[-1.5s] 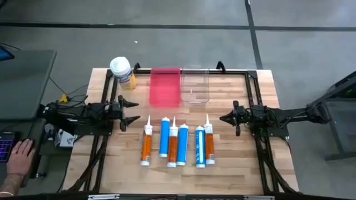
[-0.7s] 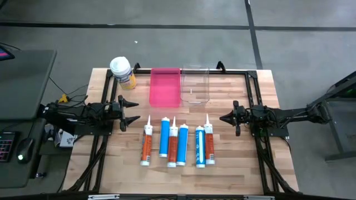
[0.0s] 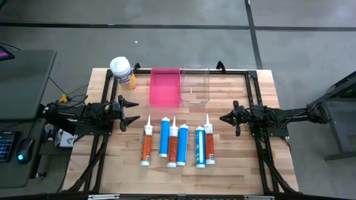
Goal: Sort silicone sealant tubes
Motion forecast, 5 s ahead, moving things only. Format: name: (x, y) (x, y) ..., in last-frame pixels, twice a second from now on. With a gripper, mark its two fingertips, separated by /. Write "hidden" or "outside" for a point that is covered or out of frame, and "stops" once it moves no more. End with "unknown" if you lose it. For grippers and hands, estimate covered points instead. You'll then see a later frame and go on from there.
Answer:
robot's right gripper: (219, 118)/(219, 118) (219, 118)/(219, 118) (219, 118)/(219, 118) (219, 118)/(219, 118) (219, 116)/(219, 116) (219, 115)/(219, 115) (222, 112)/(222, 112) (209, 119)/(209, 119) (198, 135)/(198, 135) (199, 139)/(200, 139) (190, 146)/(198, 146)

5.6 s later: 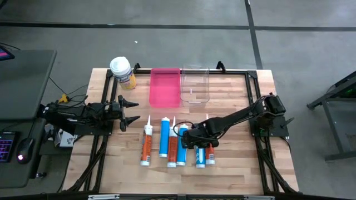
orange sealant tube: (209, 142) (209, 142) (210, 142) (212, 142) (215, 142) (217, 142) (218, 142) (220, 142) stops
robot's right gripper: (191, 149)/(198, 148) (190, 151)/(198, 151) (193, 150)/(200, 150) (192, 149)/(200, 149) (196, 144)/(203, 144) (196, 142)/(203, 141) (196, 140)/(203, 139) (196, 142)/(206, 141) (196, 142)/(206, 142) (194, 143)/(204, 143) (197, 142)/(203, 142)

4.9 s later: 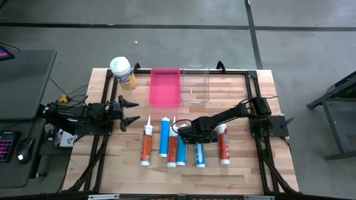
blue sealant tube: (199, 147) (200, 143) (191, 121) (180, 97) (171, 83) (165, 84) (162, 85) (160, 87) (159, 89) (161, 89) (165, 89)
robot's right gripper: (197, 143)/(203, 142) (196, 139)/(203, 138) (188, 127)/(195, 126) (174, 92)/(179, 91) (162, 78)/(167, 77) (158, 80)/(163, 80) (159, 78)/(165, 78) (155, 79)/(162, 79) (166, 91)/(174, 88) (188, 113)/(197, 110) (182, 135)/(192, 134)

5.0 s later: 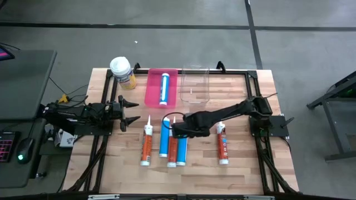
blue sealant tube: (165, 137) (161, 137) (158, 137) (154, 137) (152, 137) (154, 137) (156, 137) (158, 137) (161, 137) (164, 137) (167, 137)
orange sealant tube: (173, 144) (171, 145) (170, 145) (167, 145) (165, 145) (165, 145) (166, 145) (166, 145) (169, 145) (172, 145) (175, 145)
blue sealant tube: (182, 145) (184, 145) (185, 146) (187, 146) (189, 146) (184, 134) (177, 120) (171, 106) (167, 82) (159, 79) (162, 80)
blue sealant tube: (165, 89) (168, 89) (171, 89) stops
robot's right gripper: (182, 135)/(192, 134) (180, 138)/(189, 137) (180, 141)/(189, 140) (184, 141)/(193, 140) (185, 141)/(192, 140) (184, 138)/(191, 136) (177, 129)/(184, 127) (166, 102)/(171, 101) (162, 78)/(167, 77) (155, 75)/(161, 75) (159, 76)/(165, 76)

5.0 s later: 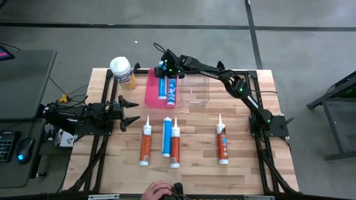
blue sealant tube: (167, 137) (171, 137) (175, 137) (179, 137) (182, 137) (187, 138) (193, 138) (199, 138) stops
orange sealant tube: (175, 145) (180, 145) (184, 145) (189, 145) (195, 145) (200, 145) (205, 145) (210, 145) stops
blue sealant tube: (162, 80) (159, 82) (155, 83) (151, 85) stops
orange sealant tube: (222, 142) (222, 142) (222, 142) (222, 142) (222, 142) (222, 142) (222, 142) (222, 142) (222, 141) (222, 126) (222, 93)
robot's right gripper: (159, 76)/(165, 76) (158, 76)/(166, 76) (157, 75)/(166, 74) (184, 87)/(194, 82) (215, 116)/(226, 115) (216, 133)/(227, 133) (217, 134)/(227, 134) (216, 135)/(224, 135) (217, 132)/(224, 131) (216, 118)/(223, 118) (216, 87)/(223, 86)

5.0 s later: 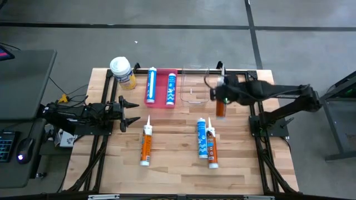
orange sealant tube: (222, 93) (208, 68) (196, 62) (191, 64) (190, 66) (189, 67) (190, 69) (190, 69) stops
robot's right gripper: (216, 87)/(223, 86) (202, 61)/(210, 58) (191, 55)/(198, 54) (186, 58)/(193, 57) (186, 59)/(192, 58) (184, 61)/(190, 59) (183, 63)/(193, 60) (184, 63)/(194, 60) (184, 65)/(194, 61) (188, 66)/(198, 62) (187, 67)/(197, 63)

